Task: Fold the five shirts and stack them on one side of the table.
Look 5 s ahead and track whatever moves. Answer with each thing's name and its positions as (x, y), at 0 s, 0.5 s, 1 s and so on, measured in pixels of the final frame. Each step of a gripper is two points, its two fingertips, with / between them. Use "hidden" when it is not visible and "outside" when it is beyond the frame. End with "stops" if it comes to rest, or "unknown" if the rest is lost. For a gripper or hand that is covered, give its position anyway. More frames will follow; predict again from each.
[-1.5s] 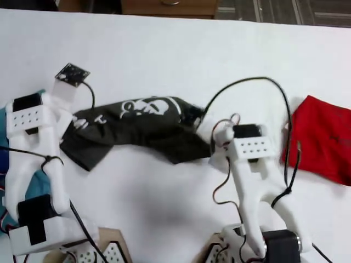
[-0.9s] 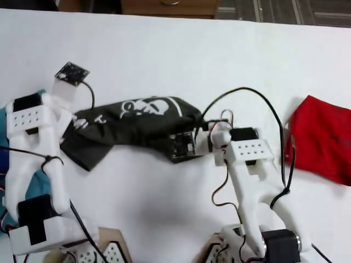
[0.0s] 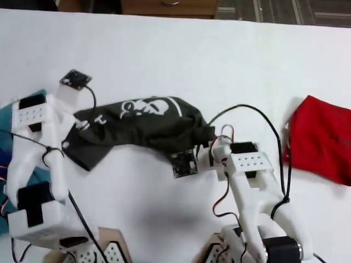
right gripper: (219, 162)/(208, 133) (209, 158)/(205, 130) (198, 155)/(202, 126) (190, 155)/(203, 125) (190, 158)/(211, 130) (197, 157)/(220, 138) (204, 156)/(229, 145) (207, 157)/(232, 147) (205, 158)/(223, 152) (205, 158)/(212, 155) (209, 149)/(213, 147)

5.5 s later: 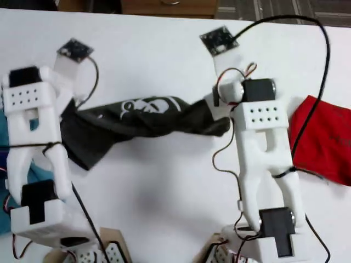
dark green printed shirt: (137, 124) (156, 113) (176, 103) (180, 110) (182, 113) (183, 107) (170, 134) (158, 132) (158, 134) (158, 144) (159, 153)
left gripper: (66, 110)/(70, 107) (41, 95)/(46, 93) (17, 80)/(22, 79) (13, 77)/(18, 76) (0, 68)/(2, 70) (0, 58)/(3, 59) (5, 76)/(8, 76) (30, 67)/(35, 65) (65, 73)/(70, 71) (77, 100)/(80, 97) (73, 146)/(77, 143)
right gripper: (218, 115)/(222, 112) (263, 82)/(267, 80) (307, 49)/(313, 47) (340, 48)/(346, 47) (346, 38)/(350, 38) (346, 50)/(350, 49) (333, 76)/(337, 74) (275, 59)/(280, 57) (253, 57)/(257, 55) (240, 78)/(244, 76) (240, 123)/(245, 121)

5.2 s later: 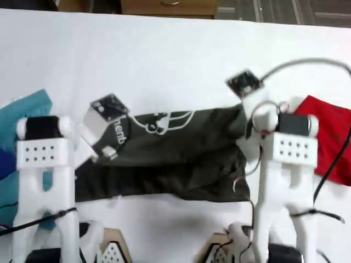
left gripper: (72, 166)/(76, 163) (71, 180)/(75, 177) (71, 192)/(75, 189) (72, 190)/(77, 191) (69, 161)/(76, 167) (81, 142)/(95, 152) (88, 130)/(102, 140) (90, 116)/(97, 122) (89, 117)/(96, 123) (89, 153)/(102, 159) (89, 162)/(104, 168)
right gripper: (242, 143)/(247, 140) (250, 175)/(254, 172) (250, 183)/(254, 180) (247, 189)/(255, 182) (239, 174)/(255, 160) (228, 155)/(252, 138) (225, 146)/(250, 127) (224, 140)/(247, 123) (222, 144)/(245, 124) (219, 175)/(238, 149) (218, 178)/(237, 153)

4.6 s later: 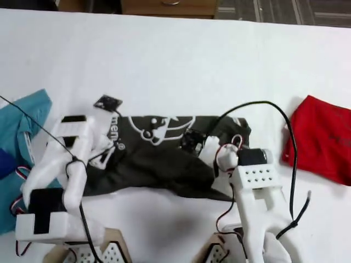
right gripper: (218, 182)/(236, 156) (218, 178)/(237, 152) (218, 173)/(238, 148) (218, 169)/(240, 144) (207, 192)/(223, 162) (210, 185)/(229, 158) (212, 186)/(232, 159) (212, 185)/(231, 158) (212, 188)/(231, 161) (211, 189)/(231, 162) (211, 173)/(232, 147)

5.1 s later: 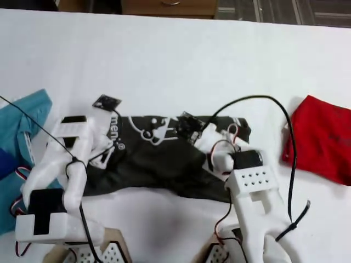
right gripper: (211, 169)/(232, 144) (207, 176)/(226, 150) (207, 182)/(226, 154) (206, 183)/(226, 155) (202, 166)/(222, 141) (204, 173)/(220, 147) (204, 184)/(221, 156) (202, 166)/(221, 141) (203, 165)/(220, 140) (204, 189)/(219, 161) (204, 198)/(216, 172)

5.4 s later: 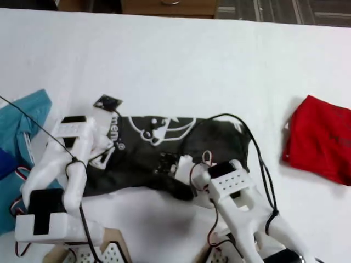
dark green printed shirt: (161, 156) (161, 153) (158, 150) (157, 148) (157, 148) (156, 148) (156, 148) (157, 148) (158, 150) (159, 152) (159, 153)
right gripper: (202, 198)/(213, 175) (206, 180)/(214, 167) (206, 154)/(215, 142) (210, 141)/(221, 124) (204, 158)/(219, 135) (192, 151)/(206, 132) (197, 134)/(207, 119) (201, 154)/(212, 138) (205, 173)/(220, 153) (208, 175)/(226, 150) (206, 171)/(225, 147)

